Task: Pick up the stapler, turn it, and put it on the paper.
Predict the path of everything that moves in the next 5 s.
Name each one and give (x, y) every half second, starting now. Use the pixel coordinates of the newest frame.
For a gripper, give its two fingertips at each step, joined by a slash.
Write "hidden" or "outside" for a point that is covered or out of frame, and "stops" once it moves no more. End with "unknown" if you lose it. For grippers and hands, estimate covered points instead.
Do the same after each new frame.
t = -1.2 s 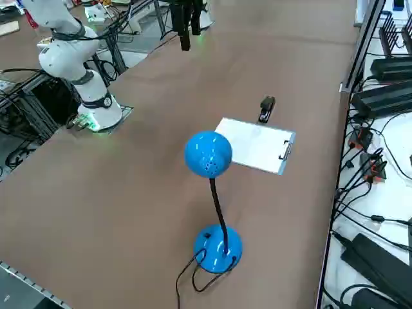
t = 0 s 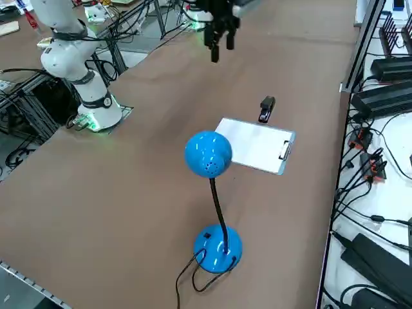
black stapler: (267, 109) (267, 109) (267, 109) (267, 109) (267, 109) (267, 109) (267, 109) (267, 109) (265, 103) (263, 95) (260, 91)
gripper: (215, 61)/(231, 49) (240, 73)/(260, 66) (255, 82)/(278, 81) (259, 89)/(280, 91) (260, 95)/(280, 99) (258, 99)/(278, 103) (257, 102)/(277, 106) (258, 105)/(276, 108) (264, 106)/(273, 108) (266, 94)/(275, 94) (258, 90)/(266, 88)

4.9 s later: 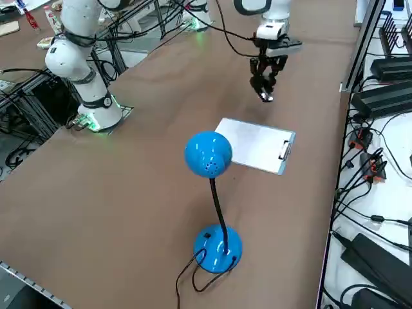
black stapler: (262, 88) (252, 101) (243, 115) (242, 123) (245, 129) (247, 133) (248, 134) stops
gripper: (260, 88)/(269, 86) (250, 103)/(256, 98) (244, 118)/(248, 111) (244, 128)/(247, 121) (248, 132)/(252, 126) (250, 136)/(253, 129) (252, 136)/(254, 129) (252, 137)/(255, 130) (252, 138)/(255, 130) (251, 136)/(257, 120) (252, 114)/(259, 98)

